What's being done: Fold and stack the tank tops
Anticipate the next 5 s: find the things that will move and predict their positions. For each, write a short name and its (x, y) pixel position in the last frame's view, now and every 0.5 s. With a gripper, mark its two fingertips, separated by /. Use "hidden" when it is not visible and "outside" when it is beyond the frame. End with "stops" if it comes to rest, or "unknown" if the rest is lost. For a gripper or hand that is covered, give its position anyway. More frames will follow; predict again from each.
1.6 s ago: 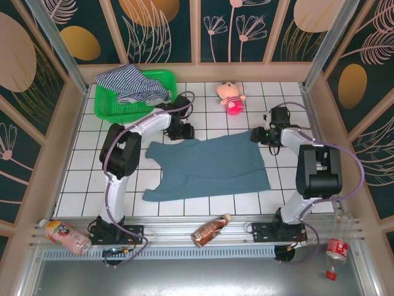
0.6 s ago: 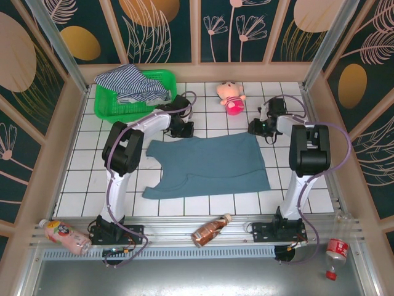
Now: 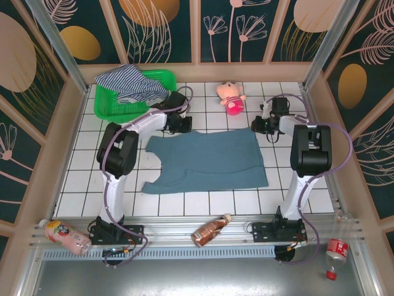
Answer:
blue tank top: (207, 162) (207, 163) (207, 165) (207, 168) stops
robot's left gripper: (187, 129)/(188, 129) (184, 132)/(186, 132) (186, 138)/(187, 138) (184, 154)/(186, 154) (184, 158)/(185, 158) (181, 165)/(184, 165) (176, 148)/(186, 148) (152, 140)/(164, 139) (148, 145)/(154, 145) (144, 154)/(146, 154) (143, 162)/(146, 162)
robot's right gripper: (253, 127)/(253, 127) (252, 131)/(252, 131) (257, 139)/(257, 139) (260, 150)/(261, 150) (260, 155)/(261, 155) (261, 154)/(267, 152) (244, 148)/(251, 146) (247, 156)/(254, 153) stops

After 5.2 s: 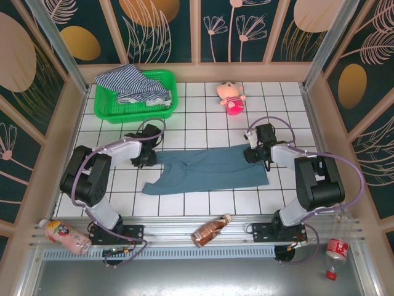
blue tank top: (208, 170) (207, 170) (207, 170) (207, 169) (208, 165) (210, 161) (209, 158) (208, 157) (208, 157) stops
robot's left gripper: (140, 163)/(147, 162) (136, 158)/(146, 158) (136, 161)/(150, 160) (170, 163)/(178, 161) (179, 152)/(185, 151) (192, 131)/(198, 132) (199, 125)/(205, 127) (201, 123)/(209, 125) (200, 112)/(210, 114) (189, 124)/(200, 126) (185, 131)/(196, 133)
robot's right gripper: (248, 155)/(255, 153) (246, 149)/(253, 146) (238, 151)/(245, 146) (239, 151)/(246, 146) (245, 160)/(251, 155) (243, 174)/(249, 167) (235, 189)/(239, 181) (226, 197)/(227, 184) (223, 203)/(223, 190) (222, 203)/(222, 196) (224, 201)/(224, 200)

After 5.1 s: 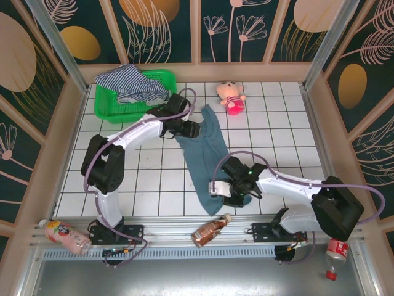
blue tank top: (210, 160) (211, 163) (208, 156) (206, 151) (205, 150) stops
robot's left gripper: (185, 130)/(196, 132) (185, 138)/(196, 140) (182, 130)/(193, 132) (172, 129)/(184, 130) (170, 148)/(182, 147) (173, 153)/(184, 151) (180, 164)/(190, 161) (187, 159)/(197, 159) (192, 157)/(201, 159) (193, 155)/(194, 155) (189, 148)/(189, 148)
robot's right gripper: (225, 202)/(225, 201) (224, 197)/(224, 196) (215, 170)/(215, 169) (210, 152)/(210, 151) (206, 152)/(206, 150) (206, 151)/(206, 148) (205, 140)/(208, 132) (221, 143)/(231, 140) (217, 156)/(226, 157) (220, 151)/(221, 151) (217, 141)/(217, 141)

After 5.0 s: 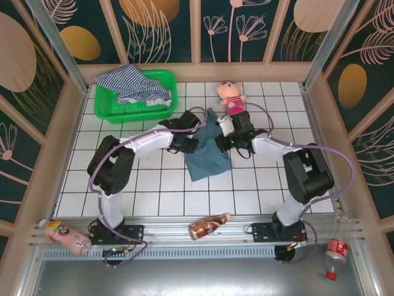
blue tank top: (204, 148) (203, 144) (203, 144) (203, 144) (202, 144) (201, 145) (201, 145) (201, 146) (201, 146) (201, 146) (204, 159)
robot's left gripper: (189, 148)/(189, 148) (183, 143)/(187, 143) (177, 134)/(188, 135) (193, 162)/(200, 161) (188, 165)/(194, 164) (188, 157)/(197, 156) (183, 141)/(190, 140) (181, 133)/(191, 132) (167, 126)/(180, 125) (159, 138)/(173, 137) (160, 139)/(173, 138)
robot's right gripper: (217, 141)/(217, 141) (216, 136)/(218, 135) (219, 129)/(223, 128) (212, 157)/(214, 157) (223, 156)/(226, 156) (215, 154)/(218, 153) (217, 168)/(220, 168) (206, 166)/(212, 159) (206, 178)/(208, 166) (203, 171)/(203, 168) (208, 181)/(208, 180)

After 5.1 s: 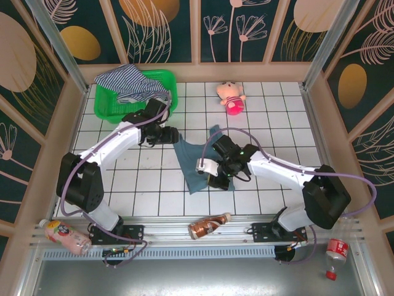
blue tank top: (205, 163) (202, 162) (203, 158) (203, 156) (203, 153) (203, 150) (203, 144) stops
robot's left gripper: (161, 139)/(175, 138) (176, 151)/(185, 150) (180, 149)/(188, 148) (181, 148)/(189, 148) (176, 134)/(187, 134) (163, 126)/(176, 125) (170, 148)/(180, 147) (177, 142)/(184, 141) (176, 142)/(183, 142) (178, 141)/(185, 141) (171, 133)/(182, 132)
robot's right gripper: (209, 184)/(209, 184) (205, 177)/(205, 177) (200, 156)/(200, 155) (203, 145)/(203, 145) (201, 140)/(201, 140) (199, 141)/(199, 141) (202, 135)/(204, 131) (211, 138)/(216, 135) (216, 155)/(220, 154) (225, 147)/(235, 148) (223, 144)/(232, 145)

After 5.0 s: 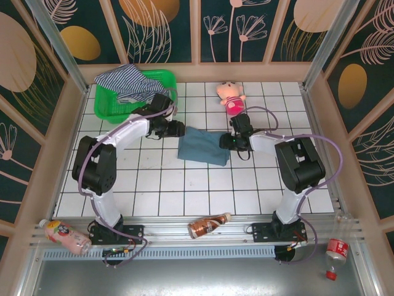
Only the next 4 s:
blue tank top: (204, 146) (212, 145) (256, 142) (262, 138) (268, 135) (273, 130) (274, 122) (274, 115) (274, 113)
robot's left gripper: (171, 133)/(182, 132) (169, 133)/(180, 133) (174, 128)/(185, 127) (172, 118)/(186, 117) (167, 120)/(181, 119) (162, 122)/(177, 121) (148, 118)/(164, 118) (124, 102)/(142, 102) (130, 96)/(145, 95)
robot's right gripper: (223, 144)/(232, 145) (233, 142)/(235, 142) (276, 140)/(278, 140) (293, 120)/(296, 119) (296, 116)/(300, 115) (262, 130)/(271, 130) (261, 119)/(269, 121) (261, 112)/(271, 112) (250, 108)/(262, 108)

